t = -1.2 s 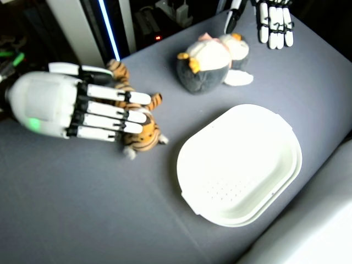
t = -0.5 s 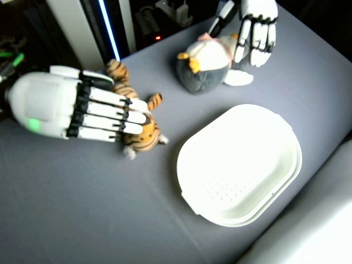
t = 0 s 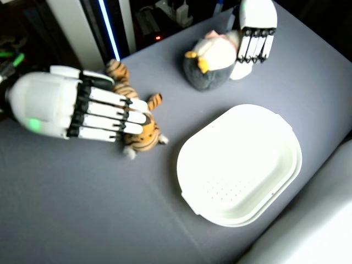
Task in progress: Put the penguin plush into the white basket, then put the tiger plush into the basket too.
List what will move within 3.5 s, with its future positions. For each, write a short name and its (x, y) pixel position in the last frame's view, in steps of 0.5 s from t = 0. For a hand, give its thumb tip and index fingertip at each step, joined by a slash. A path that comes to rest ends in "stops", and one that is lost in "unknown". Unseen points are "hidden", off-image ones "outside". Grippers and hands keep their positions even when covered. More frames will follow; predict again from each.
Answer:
grey and white penguin plush: (217, 59) (251, 77) (272, 109) (273, 122) stops
orange striped tiger plush: (130, 111) (130, 111) (130, 111) (130, 111) (131, 111) (146, 125) (172, 147) (198, 169)
left robot hand: (113, 84)/(147, 106) (113, 86)/(147, 107) (115, 85)/(150, 100) (115, 69)/(150, 73) (118, 73)/(148, 75) (139, 94)/(168, 98) (171, 112)/(203, 118) (202, 131)/(238, 137)
right robot hand: (227, 34)/(240, 62) (258, 44)/(282, 70) (264, 67)/(307, 89) (252, 58)/(290, 64) (247, 47)/(275, 49) (245, 48)/(272, 52) (243, 49)/(268, 54) (240, 49)/(265, 56)

